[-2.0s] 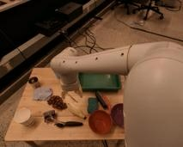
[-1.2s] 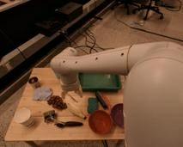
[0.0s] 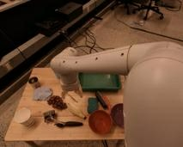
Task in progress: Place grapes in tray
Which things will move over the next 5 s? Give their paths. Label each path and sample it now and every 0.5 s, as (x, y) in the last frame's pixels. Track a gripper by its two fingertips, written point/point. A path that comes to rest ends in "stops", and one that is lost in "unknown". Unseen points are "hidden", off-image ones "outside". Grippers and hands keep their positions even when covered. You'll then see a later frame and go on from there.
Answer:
robot's right gripper: (64, 96)/(82, 94) (64, 96)/(82, 94) (64, 96)/(82, 94) (64, 96)/(82, 94) (60, 94)/(76, 90) (56, 93)/(72, 88) (54, 94)/(68, 87) (51, 96)/(64, 87) (49, 97)/(61, 89) (49, 98)/(62, 91) (49, 102)/(59, 97)

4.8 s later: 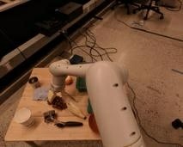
bunch of dark red grapes: (57, 103) (57, 102) (56, 99) (58, 84) (68, 72) (77, 71) (86, 73) (92, 75) (94, 76) (95, 76) (100, 76)
robot's right gripper: (49, 101)/(61, 94) (52, 101)/(56, 99) (53, 96)/(54, 96) (57, 79)/(58, 79) (70, 68)/(71, 68) (79, 69)/(80, 69) (87, 71)/(88, 70) (94, 73)/(96, 73) (95, 74)/(96, 74) (95, 74)/(96, 74) (101, 71)/(103, 71)

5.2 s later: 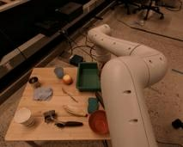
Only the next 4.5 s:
bunch of dark red grapes: (104, 75) (108, 75) hidden hidden hidden hidden hidden hidden hidden hidden
robot's right gripper: (105, 70)/(106, 70) (105, 71)/(110, 70) (100, 70)/(116, 69) stops

